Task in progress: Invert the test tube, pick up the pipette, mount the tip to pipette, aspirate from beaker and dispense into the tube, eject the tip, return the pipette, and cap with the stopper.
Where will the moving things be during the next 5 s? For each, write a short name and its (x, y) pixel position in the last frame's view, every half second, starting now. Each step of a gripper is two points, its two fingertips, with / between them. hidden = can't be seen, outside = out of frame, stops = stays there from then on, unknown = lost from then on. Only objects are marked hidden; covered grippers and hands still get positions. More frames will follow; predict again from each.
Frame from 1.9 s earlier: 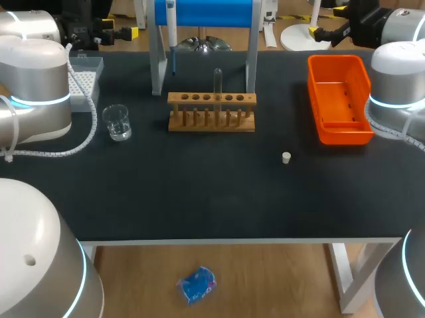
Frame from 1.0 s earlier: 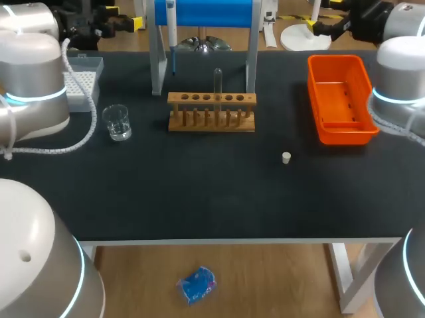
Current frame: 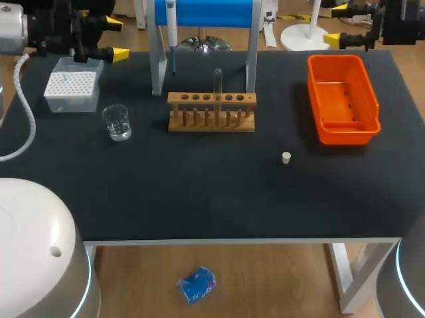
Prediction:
robot's left gripper: (123, 27)/(129, 50) (135, 49)/(139, 71) (146, 62)/(151, 84) (150, 68)/(155, 90) (159, 73)/(165, 95) stops
robot's right gripper: (321, 37)/(327, 14) (304, 77)/(304, 55) (280, 103)/(278, 81) (275, 106)/(273, 83) (248, 106)/(245, 83) (228, 96)/(225, 75) (215, 90)/(211, 76) (211, 87)/(208, 79) (210, 86)/(208, 82) (211, 86)/(210, 81) (212, 84)/(211, 79)

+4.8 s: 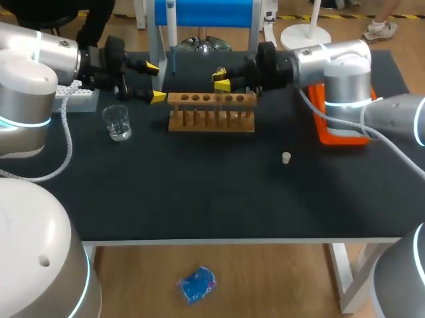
clear glass test tube: (219, 93) (219, 92) (220, 91) (219, 89) (219, 85) (222, 79) (226, 74) (230, 80) (240, 82) (241, 77) (242, 76)
robot's left gripper: (159, 72)/(165, 94) (159, 72)/(165, 94) (159, 72)/(165, 94) (159, 72)/(165, 94) (159, 72)/(165, 94) (159, 72)/(165, 94) (159, 72)/(165, 94) (160, 71)/(165, 94) (171, 69)/(173, 103) (179, 74)/(178, 111) (183, 76)/(178, 111)
robot's right gripper: (212, 84)/(211, 80) (213, 84)/(211, 79) (213, 82)/(212, 77) (213, 81)/(211, 75) (213, 75)/(211, 70) (214, 67)/(211, 62) (218, 58)/(215, 54) (222, 58)/(220, 55) (230, 56)/(228, 57) (230, 48)/(227, 51) (228, 48)/(226, 53)

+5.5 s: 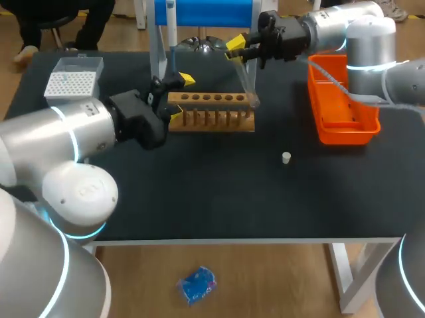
clear glass test tube: (243, 76) (236, 81) (234, 83) (228, 81) (226, 82) (222, 84) (218, 87) (215, 89) (214, 90) (215, 91) (211, 87)
robot's left gripper: (193, 82)/(182, 108) (211, 90)/(202, 114) (213, 89)/(204, 110) (217, 96)/(212, 112) (218, 91)/(216, 108) (219, 91)/(213, 111) (223, 90)/(216, 110) (226, 90)/(221, 108) (225, 96)/(223, 105) (226, 101)/(224, 106) (220, 94)/(219, 100)
robot's right gripper: (225, 48)/(224, 55) (220, 55)/(219, 61) (218, 57)/(217, 63) (214, 60)/(213, 66) (211, 60)/(211, 66) (209, 58)/(209, 64) (203, 63)/(203, 69) (201, 65)/(201, 71) (201, 66)/(201, 72) (200, 65)/(200, 72) (213, 54)/(212, 77)

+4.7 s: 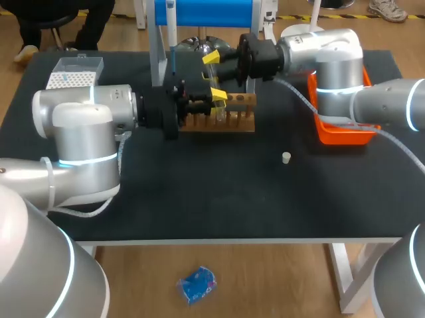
clear glass test tube: (216, 91) (208, 85) (204, 81) (208, 78) (214, 74) (220, 70) (222, 70) (224, 71) (228, 72) (226, 71) (224, 70)
robot's left gripper: (227, 98)/(226, 104) (218, 93)/(217, 99) (214, 88)/(212, 95) (222, 74)/(221, 83) (227, 67)/(226, 75) (231, 54)/(230, 61) (233, 54)/(233, 61) (233, 54)/(233, 61) (237, 57)/(237, 64) (234, 56)/(233, 62) (231, 55)/(231, 61)
robot's right gripper: (201, 62)/(200, 75) (226, 52)/(225, 72) (237, 54)/(237, 64) (250, 72)/(253, 68) (252, 81)/(257, 65) (270, 92)/(268, 70) (273, 102)/(268, 79) (274, 105)/(268, 80) (274, 108)/(270, 84) (270, 110)/(266, 85) (259, 106)/(254, 83)

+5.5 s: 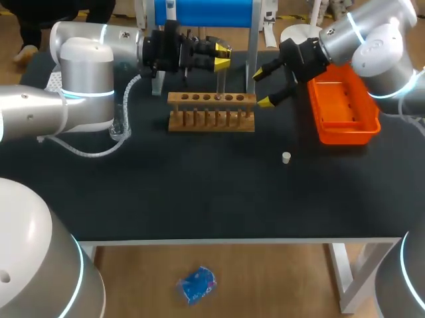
clear glass test tube: (222, 70) (219, 70) (218, 71) (218, 72) (218, 73) (218, 75) (218, 81) (218, 86) stops
robot's left gripper: (231, 54)/(230, 60) (228, 54)/(228, 60) (227, 56)/(227, 62) (226, 58)/(226, 64) (227, 59)/(227, 65) (227, 61)/(227, 67) (226, 67)/(226, 73) (226, 72)/(226, 77) (225, 75)/(225, 80) (224, 71)/(224, 80) (206, 58)/(209, 79)

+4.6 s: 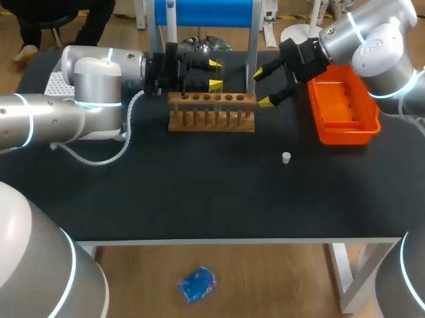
robot's left gripper: (222, 68)/(223, 81) (201, 57)/(205, 78) (175, 54)/(185, 76) (168, 56)/(182, 78) (138, 55)/(157, 72) (81, 68)/(107, 81) (77, 72)/(103, 85) (65, 78)/(92, 89) (42, 77)/(68, 87) (42, 78)/(68, 88) (38, 78)/(64, 88)
robot's right gripper: (257, 104)/(252, 82) (257, 104)/(252, 82) (257, 104)/(252, 82) (257, 104)/(252, 82) (257, 104)/(252, 82) (257, 104)/(252, 82) (256, 105)/(250, 82) (255, 124)/(247, 99) (254, 142)/(245, 117) (254, 142)/(245, 118) (258, 154)/(249, 128)

